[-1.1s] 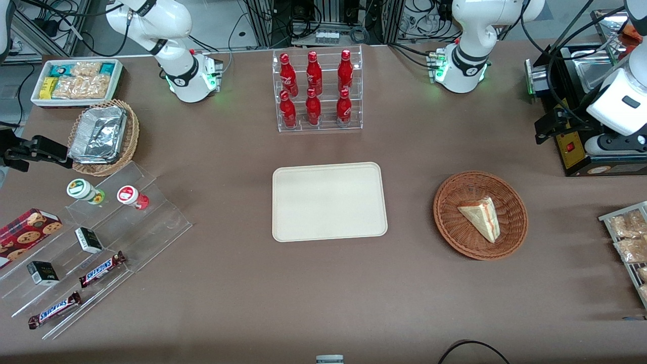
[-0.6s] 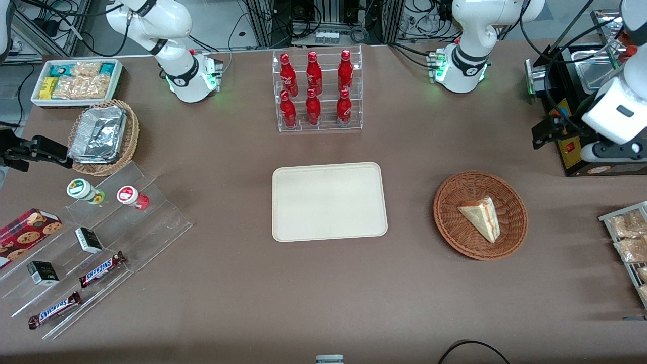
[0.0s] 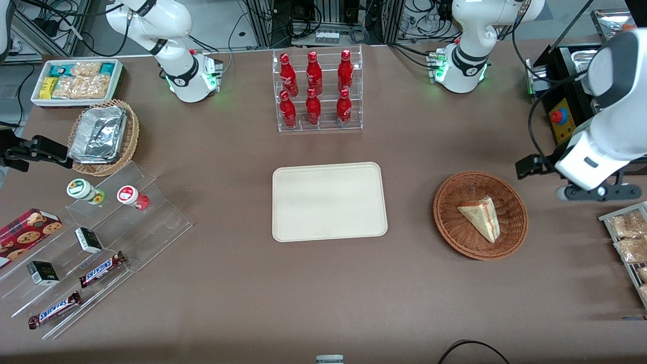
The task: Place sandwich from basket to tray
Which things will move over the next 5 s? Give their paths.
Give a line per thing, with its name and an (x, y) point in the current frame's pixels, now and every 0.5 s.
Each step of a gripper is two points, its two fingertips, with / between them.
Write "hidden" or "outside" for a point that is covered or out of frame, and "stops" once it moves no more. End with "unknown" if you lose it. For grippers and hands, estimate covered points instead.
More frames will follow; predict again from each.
triangular sandwich: (482, 217) (482, 217) (482, 217) (482, 217) (482, 217) (482, 218) (482, 220) (481, 213) (426, 209) (377, 205) (340, 201)
gripper: (520, 176)/(559, 175) (500, 201)/(533, 196) (488, 209)/(516, 200) (481, 210)/(507, 200) (477, 213)/(501, 201) (476, 214)/(497, 204) (481, 212)/(488, 209) (484, 203)/(489, 202) (422, 193)/(427, 192) (371, 184)/(376, 184) (336, 188)/(340, 188)

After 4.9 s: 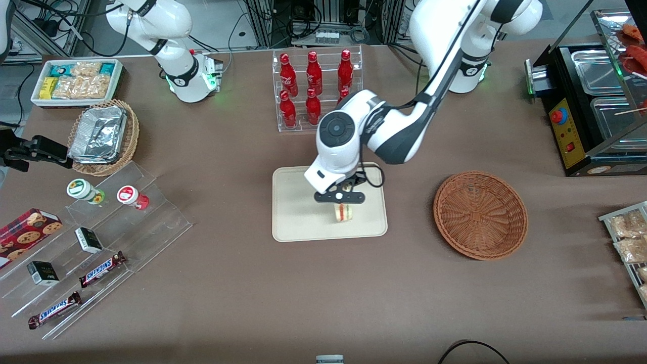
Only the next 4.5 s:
triangular sandwich: (343, 201) (328, 200) stops
gripper: (340, 187)/(345, 187) (326, 188)/(330, 188) (325, 188)/(329, 188) (322, 187)/(333, 188) (317, 181)/(347, 182) (364, 172)/(399, 167) (437, 164)/(475, 157) (500, 161)/(540, 157) (530, 142)/(572, 141) (540, 138)/(581, 134)

